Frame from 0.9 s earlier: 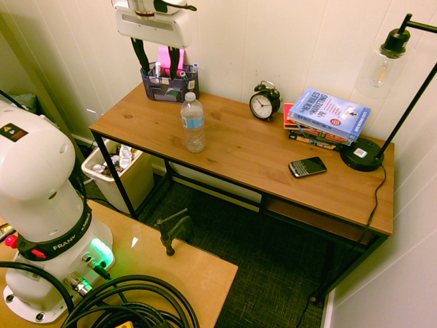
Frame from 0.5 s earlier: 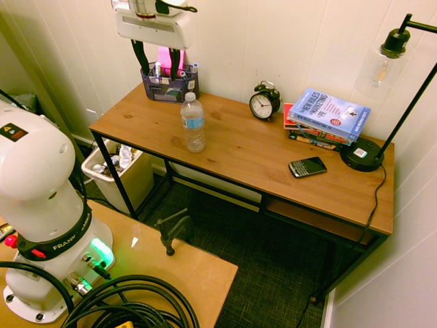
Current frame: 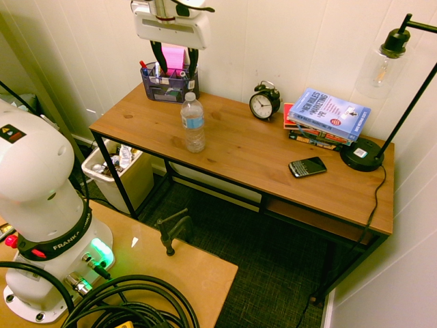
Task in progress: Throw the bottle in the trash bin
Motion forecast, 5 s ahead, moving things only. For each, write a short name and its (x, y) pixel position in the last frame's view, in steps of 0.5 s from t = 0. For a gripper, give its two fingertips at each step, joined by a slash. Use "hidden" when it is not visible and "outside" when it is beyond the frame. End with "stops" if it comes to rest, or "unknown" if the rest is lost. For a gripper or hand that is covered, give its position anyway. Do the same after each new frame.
clear plastic water bottle: (193, 124) (193, 124) (192, 125) (191, 125) (187, 122) (185, 117) (139, 90) (85, 77) (84, 86) (83, 96) (83, 101)
robot gripper: (166, 74)/(190, 81) (183, 90)/(207, 97) (182, 108)/(208, 117) (178, 114)/(203, 122) (176, 112)/(195, 120) (176, 107)/(191, 114) (127, 80)/(144, 86) (71, 68)/(89, 72) (72, 77)/(90, 82) (74, 87)/(90, 91) (75, 92)/(91, 97)

